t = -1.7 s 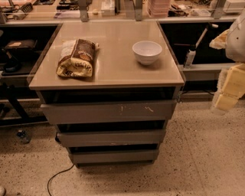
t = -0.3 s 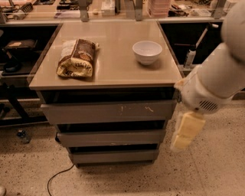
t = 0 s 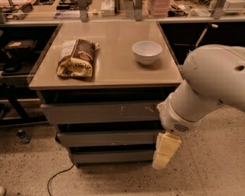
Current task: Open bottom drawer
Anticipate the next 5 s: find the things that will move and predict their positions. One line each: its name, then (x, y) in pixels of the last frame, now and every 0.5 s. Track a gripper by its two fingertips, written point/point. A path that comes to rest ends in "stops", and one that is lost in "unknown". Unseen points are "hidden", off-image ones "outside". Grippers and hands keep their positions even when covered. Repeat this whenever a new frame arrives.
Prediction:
robot gripper with yellow fingers: (157, 167)/(157, 106) (147, 173)/(152, 114) (126, 184)/(137, 132) (107, 190)/(124, 146) (105, 187)/(123, 145) (108, 193)/(122, 156) (110, 194)/(123, 159) (111, 192)/(123, 159) (112, 186)/(124, 155) (112, 184)/(124, 155) (113, 183)/(124, 154)

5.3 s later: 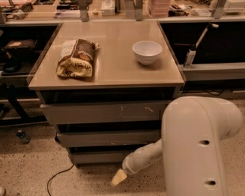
grey drawer: (114, 155) (114, 155) (114, 155) (114, 155) (114, 155) (114, 155) (114, 155) (114, 155) (114, 157) (114, 162) (114, 165)
robot gripper with yellow fingers: (113, 185)/(124, 157) (116, 184)/(127, 157) (117, 180)/(127, 155) (118, 177)/(128, 152) (118, 174)/(128, 150) (118, 172)/(128, 149) (117, 171)/(126, 149) (115, 175)/(124, 152) (114, 180)/(122, 155) (114, 189)/(122, 164) (116, 194)/(123, 169)

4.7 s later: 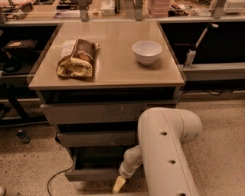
grey drawer: (114, 163) (114, 165) (114, 166) (114, 166) (114, 168) (114, 171) (114, 174) stops
robot gripper with yellow fingers: (115, 192)/(122, 167) (116, 194)/(123, 170) (117, 194)/(123, 173) (117, 194)/(123, 174) (119, 194)/(124, 177) (122, 194)/(126, 182) (125, 194)/(128, 189) (127, 194)/(131, 192) (125, 194)/(129, 189) (121, 194)/(126, 184) (120, 194)/(125, 182)

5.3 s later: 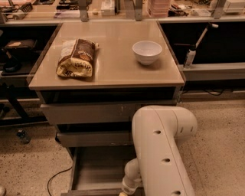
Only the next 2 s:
grey drawer: (114, 174) (114, 175) (114, 178) (114, 181) (114, 183)
robot gripper with yellow fingers: (119, 194)/(125, 181) (121, 194)/(125, 186) (123, 194)/(127, 191) (126, 194)/(129, 194) outside

